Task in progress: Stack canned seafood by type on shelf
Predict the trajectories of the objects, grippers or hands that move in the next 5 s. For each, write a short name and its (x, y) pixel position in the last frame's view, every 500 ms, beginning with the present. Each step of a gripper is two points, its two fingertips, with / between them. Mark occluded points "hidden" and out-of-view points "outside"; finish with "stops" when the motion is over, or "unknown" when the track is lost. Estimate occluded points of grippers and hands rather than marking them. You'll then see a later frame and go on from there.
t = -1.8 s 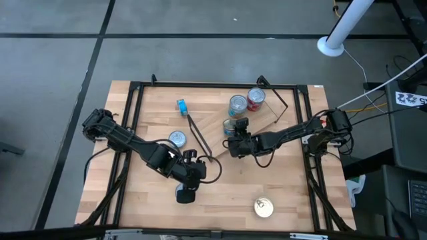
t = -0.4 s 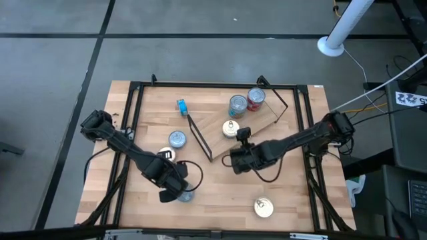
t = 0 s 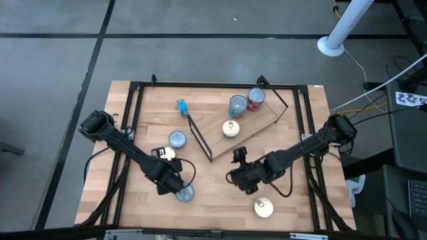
gold-lidded flat can: (167, 155) (167, 155) (167, 155) (168, 155) (171, 157) (180, 166) (190, 171) (198, 175) (204, 178) (206, 182) (213, 182)
robot's left gripper: (165, 168)/(166, 171) (170, 162)/(171, 166) (170, 161)/(171, 165) (171, 163)/(171, 164) (174, 166)/(174, 166) (185, 175)/(185, 175) (191, 178)/(191, 178) (199, 178)/(199, 178) (202, 182)/(202, 182) (202, 186)/(203, 190) (198, 191)/(199, 196)
robot's right gripper: (235, 176)/(231, 162) (232, 182)/(228, 168) (232, 182)/(227, 168) (228, 184)/(224, 169) (222, 186)/(218, 172) (213, 185)/(208, 173) (206, 183)/(201, 173) (203, 179)/(200, 170) (203, 177)/(200, 170) (206, 182)/(203, 176) (215, 186)/(212, 182)

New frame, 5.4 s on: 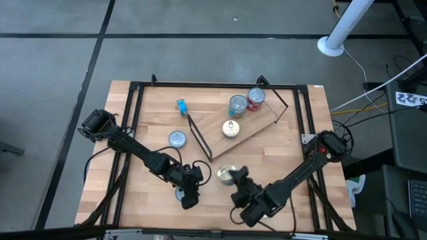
gold-lidded flat can: (228, 175) (238, 141) (232, 128) (231, 127) (231, 127) stops
robot's left gripper: (198, 191)/(199, 196) (200, 189)/(200, 194) (200, 189)/(200, 194) (200, 189)/(200, 194) (200, 189)/(200, 194) (200, 189)/(200, 194) (200, 189)/(200, 194) (200, 189)/(200, 194) (200, 189)/(200, 194) (206, 191)/(206, 196) (219, 187)/(218, 192)
robot's right gripper: (230, 176)/(228, 170) (240, 143)/(240, 137) (236, 131)/(235, 124) (236, 129)/(235, 121) (236, 132)/(235, 123) (237, 132)/(235, 123) (235, 130)/(234, 122) stops

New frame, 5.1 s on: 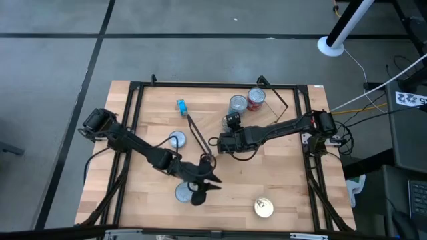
robot's left gripper: (221, 184)/(220, 189) (217, 176)/(216, 182) (213, 168)/(212, 174) (210, 163)/(209, 169) (183, 140)/(183, 146) (166, 127)/(166, 133) (162, 125)/(163, 130) (164, 128)/(164, 133) stops

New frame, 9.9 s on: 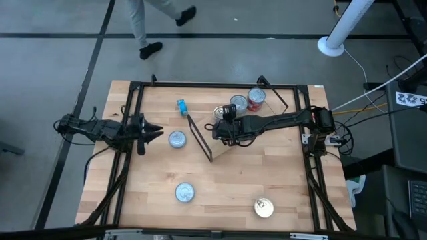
robot's left gripper: (164, 129)/(164, 133) (163, 127)/(163, 131) (163, 127)/(163, 131) (163, 127)/(163, 131) (163, 127)/(163, 131) (164, 129)/(164, 133) (174, 131)/(175, 135) (182, 118)/(183, 122) (186, 103)/(190, 105) (185, 102)/(189, 103) (178, 105)/(187, 105)
robot's right gripper: (226, 124)/(225, 116) (225, 121)/(224, 114) (223, 116)/(222, 108) (222, 117)/(222, 109) (223, 119)/(222, 108) (226, 121)/(224, 110) (224, 129)/(221, 118) (224, 140)/(221, 128) (242, 149)/(239, 137) stops

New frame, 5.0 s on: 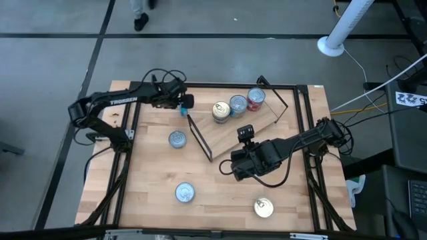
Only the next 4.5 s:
blue-labelled tuna can: (182, 107) (182, 107) (182, 107) (182, 107) (184, 102) (196, 96) (214, 105) (222, 126) (226, 133) (226, 132)
robot's left gripper: (178, 105)/(187, 105) (179, 108)/(188, 108) (181, 110)/(189, 110) (182, 110)/(187, 111) (183, 109)/(188, 110) (192, 94)/(196, 96) (212, 108)/(214, 113) (219, 127)/(220, 134) (224, 132)/(224, 140) (224, 132)/(224, 140)
robot's right gripper: (244, 150)/(241, 137) (244, 150)/(241, 138) (246, 149)/(242, 137) (255, 140)/(254, 125) (265, 128)/(267, 113) (259, 133)/(260, 119) (246, 128)/(246, 114) (237, 133)/(235, 118) (235, 139)/(232, 125) (234, 140)/(230, 128)

